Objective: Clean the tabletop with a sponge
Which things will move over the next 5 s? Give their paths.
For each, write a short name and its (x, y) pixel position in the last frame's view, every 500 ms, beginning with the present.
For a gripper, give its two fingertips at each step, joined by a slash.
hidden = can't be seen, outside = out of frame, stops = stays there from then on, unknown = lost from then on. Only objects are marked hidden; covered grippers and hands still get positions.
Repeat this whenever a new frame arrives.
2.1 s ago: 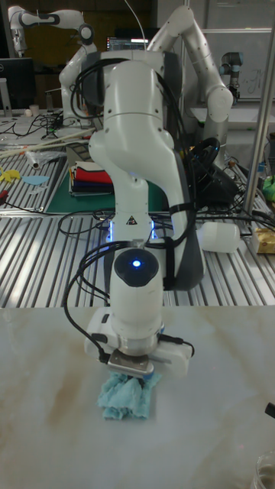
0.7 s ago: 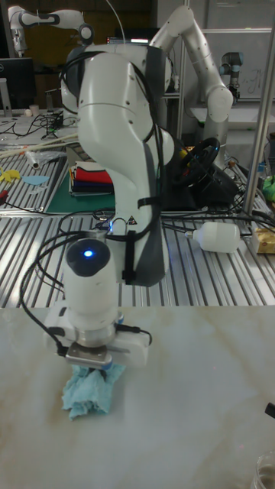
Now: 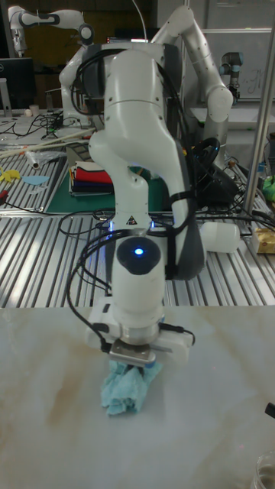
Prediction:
light blue cloth: (129, 385) (136, 383) (144, 381) (149, 383) (144, 398) (139, 414) (131, 419) (119, 423) (108, 426) (124, 426) (147, 425)
robot gripper: (129, 375)/(140, 377) (136, 373)/(147, 376) (145, 372)/(156, 374) (149, 374)/(160, 376) (144, 388)/(156, 391) (139, 403)/(151, 405) (130, 408)/(142, 410) (117, 412)/(129, 414) (104, 416)/(116, 417) (121, 417)/(133, 418) (147, 416)/(158, 418)

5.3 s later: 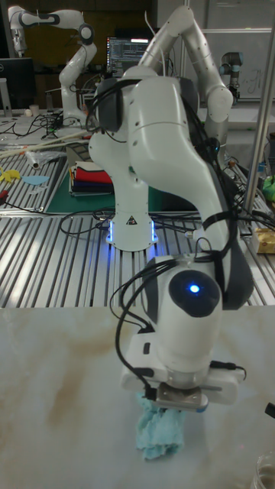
light blue cloth: (160, 425) (148, 415) (138, 408) (124, 401) (111, 395) (103, 389) (102, 385) (102, 381) (100, 374) (96, 363) (112, 359)
robot gripper: (162, 416)/(174, 418) (149, 406)/(160, 407) (139, 398)/(150, 400) (125, 392)/(136, 393) (111, 385)/(122, 386) (102, 379)/(113, 380) (101, 375)/(112, 376) (101, 371)/(111, 372) (99, 364)/(110, 365) (97, 354)/(107, 355) (115, 352)/(125, 352)

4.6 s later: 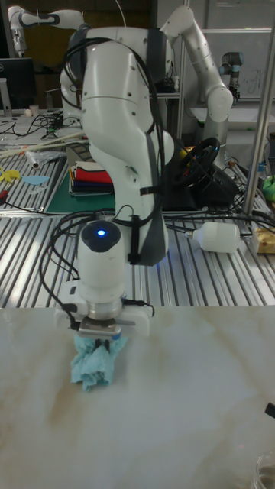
light blue cloth: (96, 361) (116, 358) (127, 361) (141, 364) (154, 368) (144, 374) (122, 384) (109, 388) (103, 388) (96, 387) (90, 386)
robot gripper: (97, 352)/(107, 353) (119, 351)/(129, 352) (131, 353)/(141, 354) (145, 355)/(155, 357) (159, 358)/(169, 359) (148, 363)/(159, 365) (126, 372)/(137, 374) (111, 376)/(125, 377) (100, 375)/(119, 376) (89, 375)/(114, 375) (78, 374)/(108, 374)

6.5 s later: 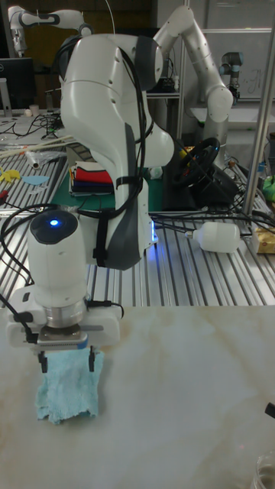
robot gripper: (45, 373)/(92, 371) (61, 362)/(108, 360) (81, 348)/(128, 347) (86, 345)/(133, 342) (91, 342)/(138, 338) (95, 341)/(135, 338) (98, 341)/(132, 338) (102, 340)/(129, 338) (106, 340)/(125, 338) (109, 340)/(122, 339) (113, 339)/(119, 339)

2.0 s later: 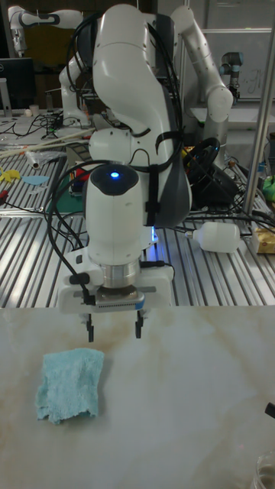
robot gripper: (91, 342)/(138, 338) (95, 341)/(135, 338) (98, 341)/(132, 338) (102, 340)/(129, 338) (106, 340)/(125, 338) (109, 340)/(122, 339) (113, 339)/(119, 339) (114, 331)/(119, 330) (114, 317)/(119, 316) (114, 307)/(119, 307) (112, 301)/(117, 301)

